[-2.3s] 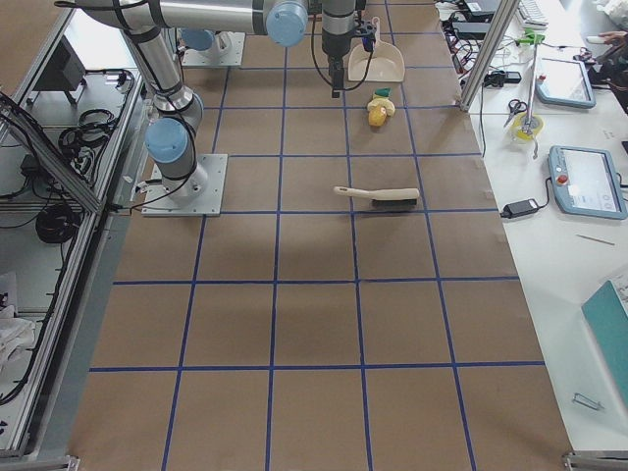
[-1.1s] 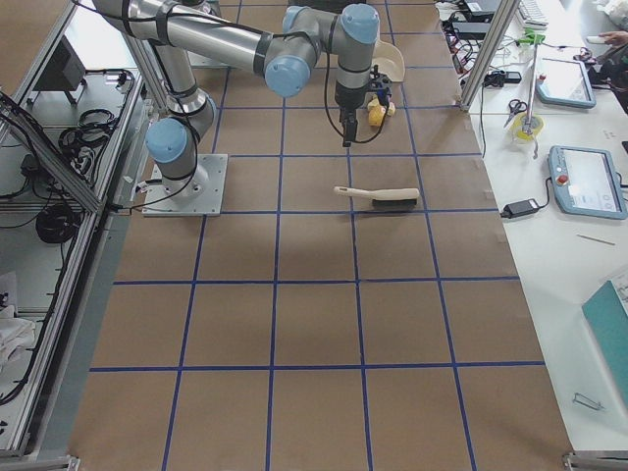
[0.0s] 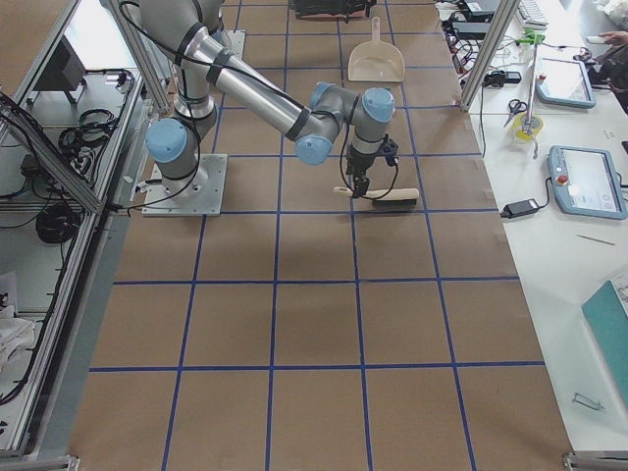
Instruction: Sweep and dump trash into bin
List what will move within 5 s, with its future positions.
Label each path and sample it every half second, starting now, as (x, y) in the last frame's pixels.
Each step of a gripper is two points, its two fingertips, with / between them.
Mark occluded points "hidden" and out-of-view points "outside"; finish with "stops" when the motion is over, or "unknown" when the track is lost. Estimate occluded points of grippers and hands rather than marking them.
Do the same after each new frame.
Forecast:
beige hand brush: (384, 196) (384, 196) (384, 196) (384, 196) (384, 196) (384, 196) (384, 196) (385, 194) (392, 182) (392, 164) (389, 145)
robot's left gripper: (367, 18)/(348, 24) (379, 25)/(359, 27) (383, 29)/(363, 29) (382, 35)/(362, 35) (380, 37)/(366, 37) stops
robot's right gripper: (349, 175)/(355, 197) (349, 181)/(354, 203) (347, 183)/(352, 205) (347, 188)/(350, 207) (347, 189)/(350, 206) (347, 191)/(350, 205) (348, 191)/(350, 204) (349, 194)/(350, 201) (357, 184)/(358, 190) (362, 154)/(363, 160) (359, 129)/(359, 135)

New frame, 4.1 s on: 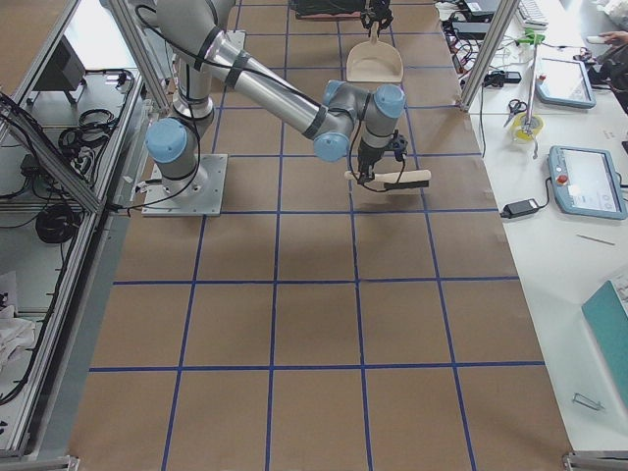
beige hand brush: (394, 179) (391, 159) (388, 140) (386, 124) (388, 116) (387, 108) (384, 97) (381, 86) (380, 70) (379, 54) (376, 71)
green and yellow sponge: hidden hidden hidden hidden hidden (381, 91) (375, 83) (370, 76) (368, 68) (367, 61) (367, 61)
pale yellow curved food scrap: hidden hidden hidden (381, 105) (380, 103) (377, 101) (372, 97) (367, 93) (365, 84) (363, 74) (363, 74)
robot's right gripper: (360, 177)/(360, 183) (362, 147)/(362, 153) (358, 126)/(358, 131) (355, 119)/(355, 124) (358, 112)/(358, 117) (359, 100)/(359, 105) (357, 91)/(357, 96) (350, 77)/(349, 82) (344, 59)/(343, 64) (350, 42)/(348, 47) (353, 50)/(351, 55)

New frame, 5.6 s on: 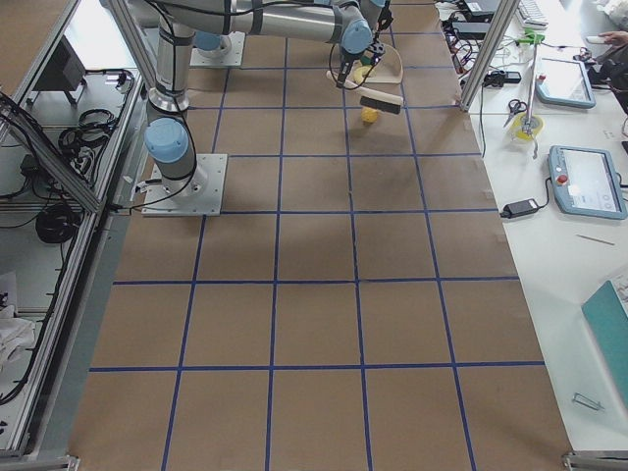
beige hand brush: (372, 96) (365, 103) (358, 110) (359, 110) (362, 108) (365, 106) (371, 95) (373, 88) (370, 81) (367, 74) (367, 67)
yellow-orange toy potato: (370, 113) (370, 113) (370, 113) (371, 110) (373, 107) (374, 103) (378, 92) (378, 84) (378, 76) (380, 69) (384, 64)
robot's right gripper: (340, 83)/(338, 88) (320, 97)/(319, 102) (325, 103)/(324, 107) (331, 108)/(330, 112) (336, 106)/(335, 110) (336, 99)/(335, 103) (341, 88)/(341, 92) (344, 82)/(343, 87) (343, 78)/(342, 82) (339, 68)/(338, 72) (339, 60)/(338, 65)

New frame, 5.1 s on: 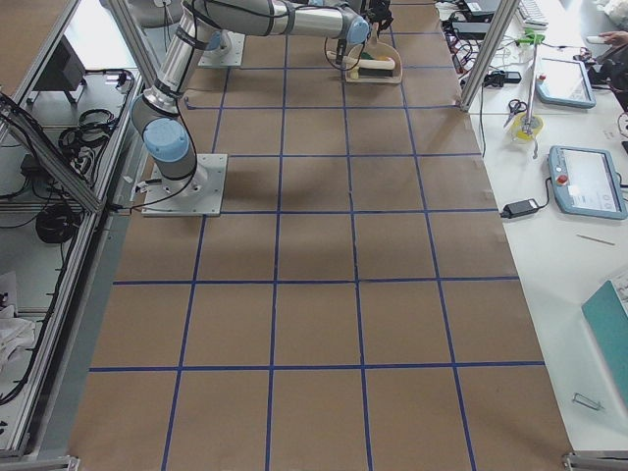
beige hand brush: (367, 66) (374, 71) (380, 79) (380, 120) (381, 161) (382, 175) (384, 185) (385, 195) stops
robot's left gripper: (377, 38)/(370, 38) (377, 38)/(370, 38) (377, 34)/(370, 34) (370, 12)/(362, 12) outside outside outside outside outside outside outside
robot's right gripper: (340, 59)/(339, 64) (343, 57)/(342, 62) (349, 70)/(348, 74) (348, 105)/(348, 110) (345, 155)/(346, 161) (346, 185)/(347, 192) (350, 195)/(351, 201) stops

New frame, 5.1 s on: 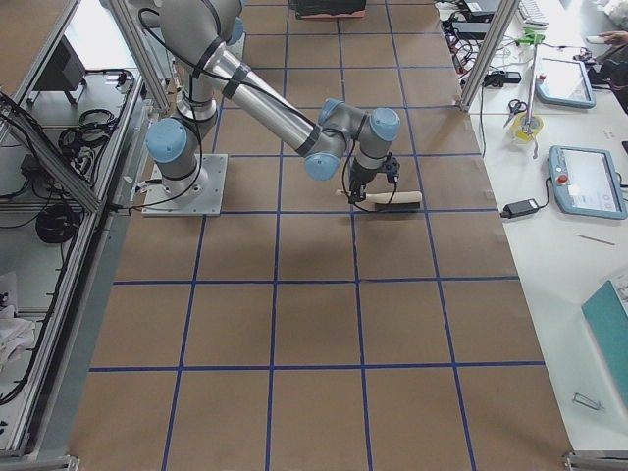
beige dustpan: hidden hidden (361, 14) hidden hidden hidden (376, 57) stops
robot's left gripper: outside outside outside (372, 16)/(365, 16) (373, 32)/(366, 32) (374, 36)/(367, 35) (375, 38)/(368, 38) (377, 38)/(366, 37) (377, 25)/(362, 25) outside outside
robot's right gripper: (351, 197)/(351, 203) (352, 192)/(354, 205) (356, 182)/(358, 204) (361, 155)/(363, 178) (354, 108)/(356, 128) (339, 75)/(348, 91) (335, 64)/(344, 81) (330, 53)/(336, 72) (334, 59)/(337, 80) (333, 62)/(335, 82) (331, 63)/(332, 83)

